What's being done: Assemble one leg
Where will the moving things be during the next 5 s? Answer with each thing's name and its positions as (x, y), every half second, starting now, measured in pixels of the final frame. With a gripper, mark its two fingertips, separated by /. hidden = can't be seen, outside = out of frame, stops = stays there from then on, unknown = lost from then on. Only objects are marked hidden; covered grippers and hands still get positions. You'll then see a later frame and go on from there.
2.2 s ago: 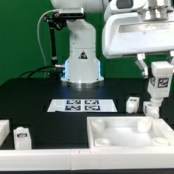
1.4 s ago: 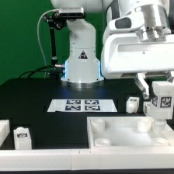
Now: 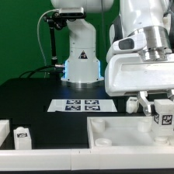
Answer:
white table leg with marker tags: (163, 121) (163, 122) (162, 123) (162, 123) (162, 123) (164, 123) (159, 124) (161, 124) stops
gripper: (155, 114)/(169, 113) (155, 117)/(168, 116) (148, 118)/(172, 116) (145, 117)/outside (149, 116)/outside (157, 115)/(172, 114) (153, 116)/(168, 117) (160, 116)/(170, 119) (155, 116)/outside (148, 118)/outside (150, 118)/outside

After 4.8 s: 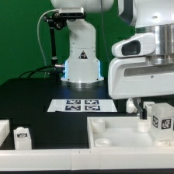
gripper: (147, 119)/outside (156, 118)/(172, 117) (154, 118)/(167, 120) (156, 117)/(164, 121) (145, 119)/outside (145, 120)/outside (154, 119)/(169, 118) (157, 117)/(168, 120) (161, 117)/(169, 122) (147, 117)/outside (145, 119)/outside

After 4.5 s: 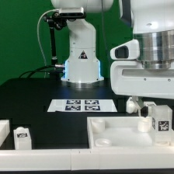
gripper: (147, 117)/outside (145, 119)/outside (154, 118)/(170, 118) (154, 117)/(167, 120) (158, 116)/(165, 121) (148, 118)/outside (147, 120)/outside (155, 121)/outside (155, 120)/(169, 122) (158, 119)/(165, 123) (149, 119)/outside

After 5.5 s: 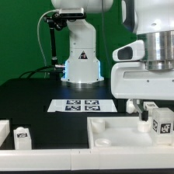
gripper: (148, 121)/outside (152, 122)/outside (156, 121)/(172, 122) (156, 120)/(167, 124) (157, 120)/(165, 124) (160, 120)/(164, 125) (154, 118)/outside (149, 120)/outside (154, 121)/outside (155, 121)/(170, 123) (162, 121)/(169, 125)

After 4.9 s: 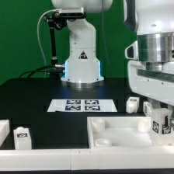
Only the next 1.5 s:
gripper: (161, 121)/(170, 125) (164, 120)/(167, 125) (164, 121)/(166, 126) (166, 99)/(172, 105)

